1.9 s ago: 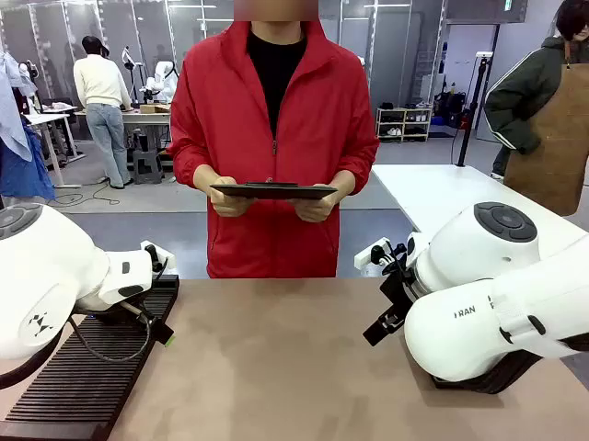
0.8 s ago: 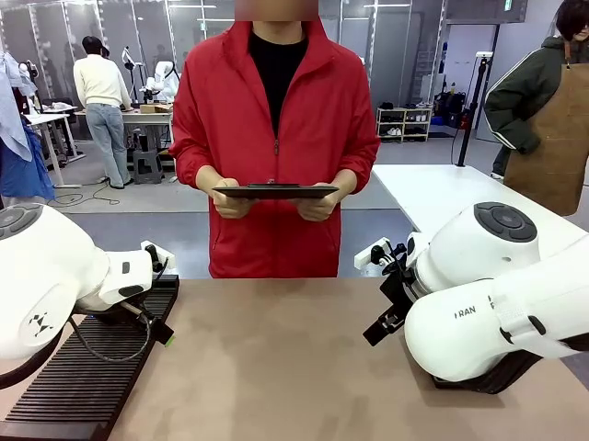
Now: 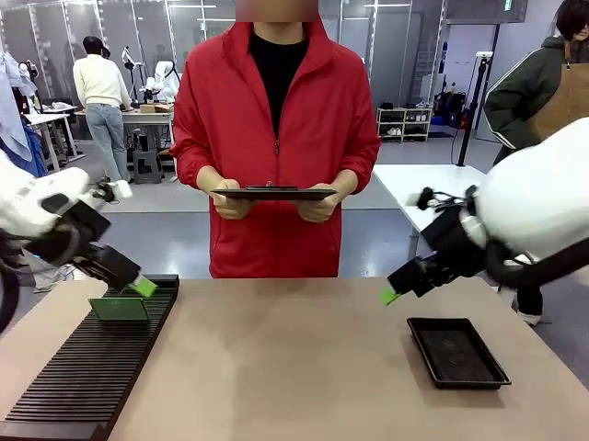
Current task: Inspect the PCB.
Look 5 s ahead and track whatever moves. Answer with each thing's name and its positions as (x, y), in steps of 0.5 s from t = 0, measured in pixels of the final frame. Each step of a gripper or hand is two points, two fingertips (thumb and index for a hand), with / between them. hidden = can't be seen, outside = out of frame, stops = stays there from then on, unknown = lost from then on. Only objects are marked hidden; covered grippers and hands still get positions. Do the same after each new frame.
robot's left gripper: (151, 291)/(127, 285) (61, 265)/(60, 278) outside outside outside outside (3, 249)/outside (47, 266)/(44, 227) (50, 272)/(49, 234) (57, 299)/(68, 259) (67, 317)/(83, 278)
robot's right gripper: (415, 294)/(383, 300) (472, 283)/(463, 257) (576, 325)/(587, 285) outside outside stops

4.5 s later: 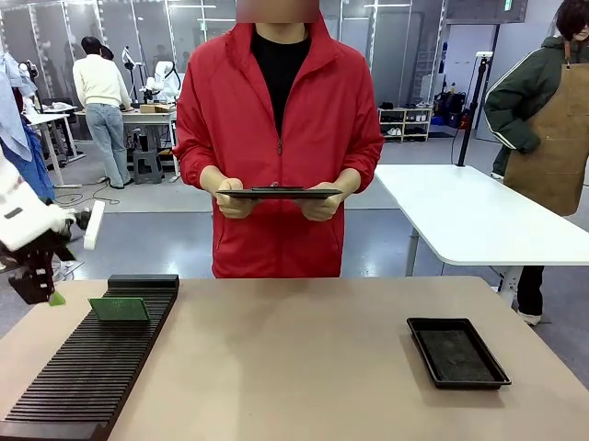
green circuit board: (119, 309) (119, 309) (119, 309) (119, 309) (119, 309) (119, 309) (120, 308) (117, 291) (117, 283) (126, 299) (131, 291)
robot's left gripper: (57, 299)/(68, 259) (67, 317)/(83, 278) (79, 315)/(94, 279) (85, 315)/(98, 281) (94, 314)/(100, 299) (96, 312)/(100, 302) (97, 311)/(98, 310) (92, 294)/(92, 293) (90, 300)/(90, 299) (107, 318)/(107, 318) (110, 318)/(110, 318)

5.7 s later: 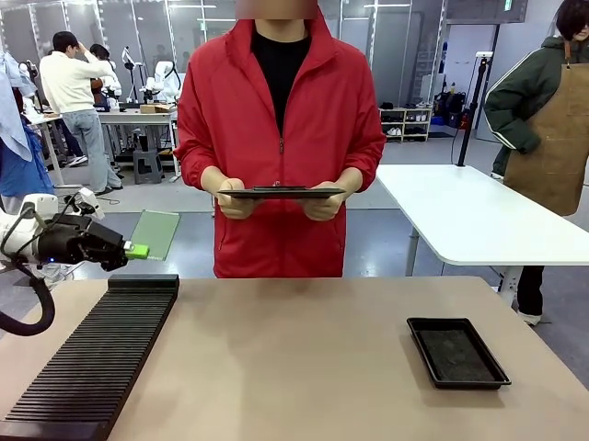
green circuit board: (153, 235) (162, 224) (170, 221) (170, 221) (170, 221) (170, 221) (170, 221) (170, 222) (170, 222) (171, 222) (183, 208)
black clipboard: (282, 193) (283, 192) (283, 191) (287, 190) (290, 189) (294, 187) (296, 182) (299, 183) (294, 181) (290, 186) (293, 194)
red pen: (277, 184) (278, 182) (279, 181) (282, 180) (286, 180) (290, 178) (292, 172) (293, 174) (288, 171) (283, 178) (286, 187)
hand on the left: (243, 185)/(261, 201) (243, 184)/(263, 200) (244, 183)/(263, 199) (246, 182)/(265, 199) (249, 181)/(267, 197) (231, 187)/(248, 202) (180, 202)/(198, 217) (158, 210)/(169, 215) (172, 209)/(155, 214) (173, 209)/(156, 213) (185, 197)/(167, 200)
hand on the right: (315, 186)/(297, 201) (316, 185)/(297, 201) (318, 185)/(297, 200) (320, 184)/(300, 199) (323, 183)/(304, 198) (327, 182)/(308, 195) (333, 178)/(308, 192) (325, 175)/(301, 191) (321, 173)/(298, 189) (317, 179)/(301, 193) (317, 187)/(311, 199)
robot's left gripper: (147, 255)/(148, 255) (157, 234)/(157, 235) (164, 232)/(165, 233) (164, 233)/(165, 234) (164, 233)/(165, 234) (164, 233)/(165, 234) (164, 233)/(165, 234) (164, 233)/(165, 234) (164, 233)/(165, 234) (163, 226)/(165, 241) (156, 217)/(161, 248)

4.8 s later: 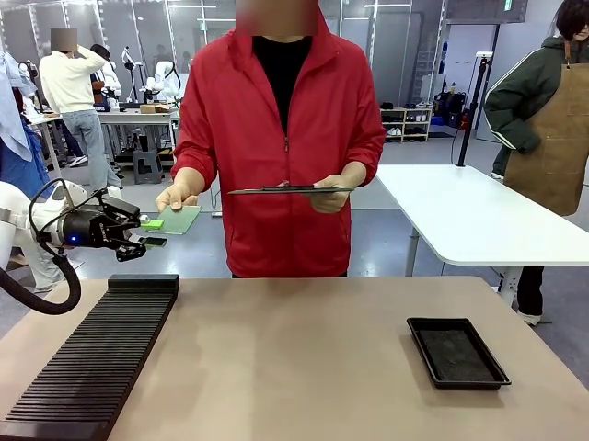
green circuit board: (174, 220) (198, 190) (252, 143) (282, 134) (294, 133) (299, 134) (302, 136) (303, 130) (311, 130) (324, 132) (325, 156)
black clipboard: (291, 190) (295, 199) (297, 195) (298, 193) (298, 191) (299, 190) (300, 188) (300, 188) (306, 191) (315, 193) (318, 194)
red pen: (283, 184) (289, 193) (290, 188) (291, 187) (291, 184) (292, 183) (294, 181) (295, 182) (300, 185) (308, 186) (310, 188)
hand on the left: (177, 208)/(160, 210) (197, 180)/(177, 185) (238, 140)/(243, 152) (265, 134)/(277, 145) (270, 139)/(277, 138) (272, 141)/(278, 136) (275, 142)/(281, 137) (277, 130)/(285, 136) (289, 131)/(299, 140) (303, 133)/(317, 142) (313, 151)/(325, 152)
hand on the right: (315, 185)/(308, 195) (319, 190)/(316, 205) (322, 189)/(316, 200) (324, 188)/(317, 199) (323, 187)/(314, 197) (324, 186)/(314, 196) (325, 186)/(314, 194) (326, 186)/(314, 194) (330, 187)/(319, 198) (338, 188)/(325, 200) (340, 189)/(321, 202)
robot's left gripper: (158, 218)/(163, 247) (155, 217)/(161, 249) (152, 215)/(159, 250) (152, 215)/(159, 250) (152, 215)/(159, 250) (151, 215)/(158, 250) (45, 207)/(66, 253) outside outside stops

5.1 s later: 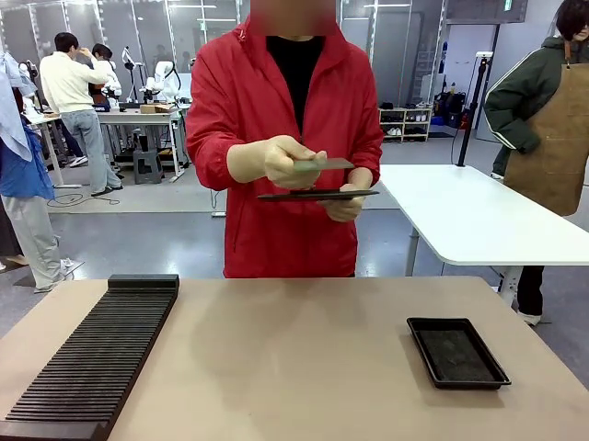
green circuit board: (323, 164) (343, 171) (350, 164) (353, 166) (356, 169) (359, 172) (360, 174) (359, 176) (357, 178) (357, 174) (355, 169)
black clipboard: (318, 195) (318, 199) (321, 194) (324, 196) (326, 198) stops
hand on the left: (315, 157)/(325, 155) (328, 167)/(335, 164) (335, 164)/(345, 168) (337, 166)/(347, 171) (340, 168)/(350, 174) (342, 170)/(352, 177) (342, 173)/(352, 180) (341, 175)/(351, 183) (338, 176)/(349, 184) (334, 174)/(347, 184) (332, 170)/(346, 180)
hand on the right: (340, 189)/(319, 203) (332, 193)/(319, 206) (343, 189)/(328, 201) (345, 190)/(330, 203) (346, 191)/(332, 204) stops
robot's right gripper: outside outside outside (561, 244)/(581, 171) (518, 209)/(525, 134) (428, 182)/(422, 113) (381, 193)/(372, 129) (361, 194)/(353, 134) (352, 184)/(347, 146) (343, 166)/(342, 160) (343, 166)/(343, 164)

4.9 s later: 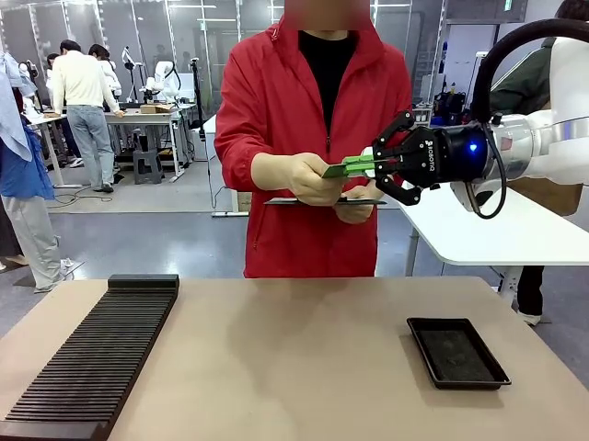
green circuit board: (355, 169) (356, 170) (356, 171) (356, 172) (355, 172) (354, 173) (354, 173) (393, 178) (456, 203) (475, 245) (482, 273)
black clipboard: (325, 201) (325, 202) (325, 202) (325, 202) (318, 203) (310, 205) (313, 210) (315, 208) (315, 195) (316, 190) (317, 188)
red pen: hidden hidden hidden hidden hidden hidden (302, 207) (305, 203) (305, 190) (309, 185) (311, 175)
hand on the left: (332, 170)/(346, 180) (333, 171)/(346, 181) (334, 171)/(346, 181) (334, 172)/(346, 182) (329, 168)/(342, 188) (304, 162)/(321, 196) (259, 159)/(284, 191) (275, 179)/(288, 187) (298, 188)/(310, 186) (306, 184)/(316, 182) (311, 176)/(318, 175)
hand on the right: (343, 193)/(333, 207) (343, 193)/(333, 207) (343, 194)/(333, 207) (343, 194)/(333, 208) (339, 194)/(329, 209) (333, 195)/(324, 211) (327, 198)/(323, 218) (330, 197)/(325, 214) (336, 187)/(321, 200) (337, 185)/(323, 197) (337, 184)/(323, 195)
robot's right gripper: (343, 165)/(343, 163) (344, 168)/(344, 166) (344, 168)/(344, 166) (344, 168)/(344, 166) (344, 168)/(344, 167) (344, 168)/(344, 167) (344, 169)/(344, 167) (369, 175)/(368, 173) (460, 212)/(459, 211) (503, 274)/(502, 273) (480, 304)/(479, 303)

